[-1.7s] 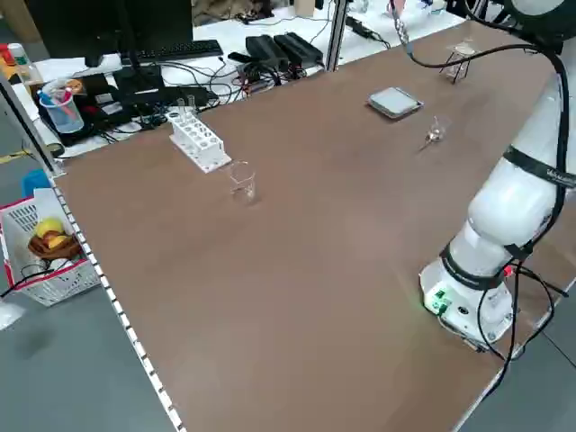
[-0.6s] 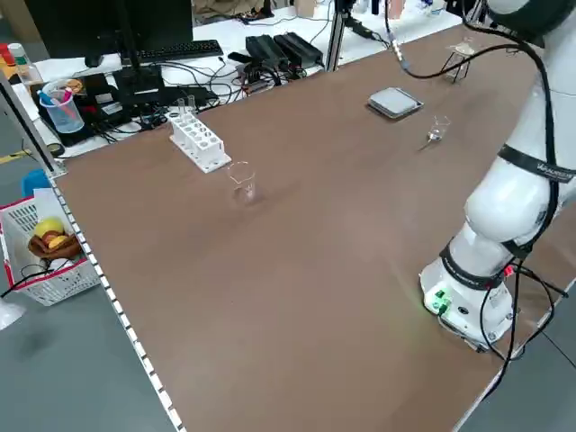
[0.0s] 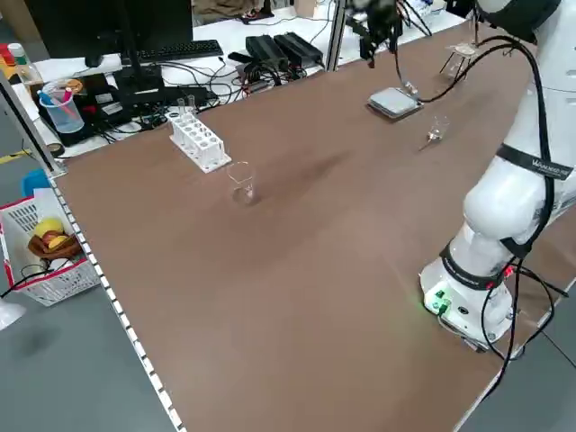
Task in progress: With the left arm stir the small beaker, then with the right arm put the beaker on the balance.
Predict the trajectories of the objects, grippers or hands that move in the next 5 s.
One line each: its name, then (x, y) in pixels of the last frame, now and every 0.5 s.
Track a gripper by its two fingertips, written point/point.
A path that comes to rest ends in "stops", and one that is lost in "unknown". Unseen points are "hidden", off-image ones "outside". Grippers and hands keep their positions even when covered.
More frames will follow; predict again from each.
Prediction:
left gripper: (371, 67)/(392, 52) (389, 84)/(407, 71) (406, 100)/(422, 89) (421, 114)/(434, 105) (426, 117)/(435, 110) (430, 120)/(436, 116) (433, 122)/(436, 119) (433, 121)/(436, 119) (435, 120)/(438, 117) (436, 118)/(440, 116) (439, 115)/(442, 113)

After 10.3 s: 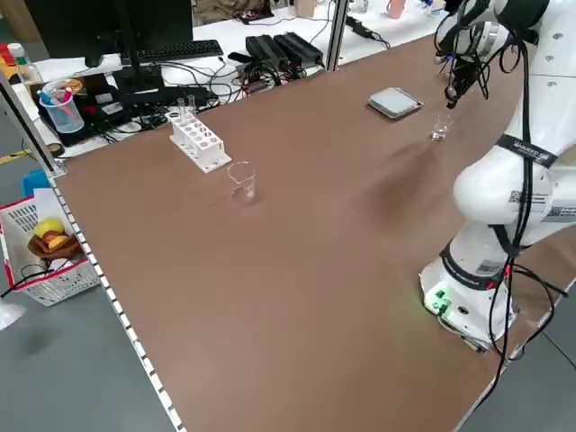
glass stirring rod: (445, 119) (445, 119) (446, 119) (446, 120) (446, 120) (446, 118) (447, 110) (449, 101) (451, 93) (421, 89) (391, 84)
left gripper: (448, 107)/(452, 108) (449, 107)/(452, 107) (449, 106)/(453, 107) (449, 108)/(453, 109) (450, 109)/(453, 110) (450, 106)/(454, 107) (452, 97)/(455, 99) (454, 89)/(457, 91) (455, 81)/(459, 83) (424, 78)/(428, 79) (393, 74)/(397, 75)

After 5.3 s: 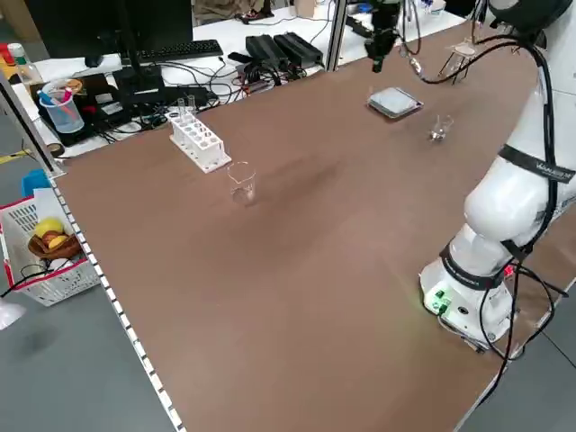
glass stirring rod: (373, 82) (318, 98) (283, 117) (260, 137) (238, 158) (240, 164) (242, 170) (244, 175) stops
left gripper: (374, 72)/(379, 72) (317, 85)/(322, 85) (280, 104)/(285, 103) (257, 125)/(261, 124) (233, 146)/(238, 144) (235, 152)/(240, 150) (237, 157)/(242, 155) (241, 162)/(245, 160) (236, 158)/(244, 154) (228, 151)/(242, 144) (221, 145)/(240, 135)

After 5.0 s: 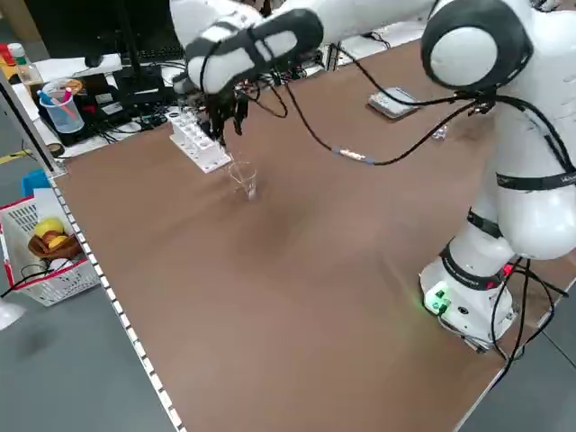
small glass beaker: (441, 129) (441, 129) (441, 129) (441, 129) (441, 129) (441, 129) (440, 128) (439, 126) (437, 124) (431, 116) (422, 105)
left gripper: (221, 145)/(240, 135) (237, 96)/(262, 88) (252, 48)/(285, 40) outside outside outside outside outside outside outside outside
right gripper: (451, 100)/(469, 114) (446, 104)/(464, 118) (441, 109)/(460, 122) (441, 114)/(459, 127) (440, 118)/(458, 131) (439, 119)/(456, 132) (437, 118)/(453, 131) (434, 116)/(448, 128) (431, 115)/(444, 124) (425, 107)/(437, 116) (417, 95)/(428, 104)

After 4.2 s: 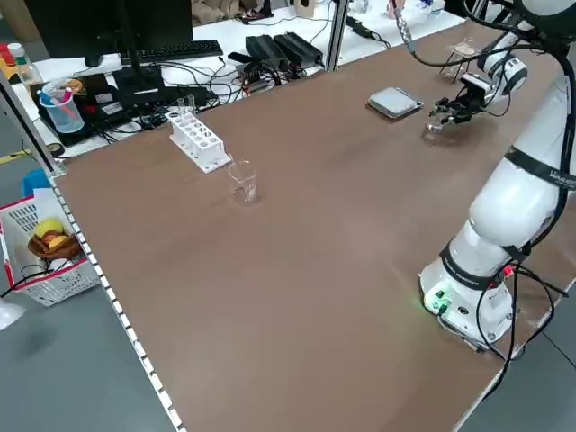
small glass beaker: (436, 123) (427, 112) (418, 100) (409, 88) (403, 87) stops
right gripper: (430, 114)/(442, 123) (422, 102)/(433, 111) (414, 90)/(424, 99) (406, 78)/(415, 87) (399, 80)/(407, 90) (396, 81)/(404, 91) (395, 81)/(404, 93) (395, 79)/(407, 95) (401, 76)/(412, 91) (407, 74)/(418, 87) (420, 50)/(432, 64)

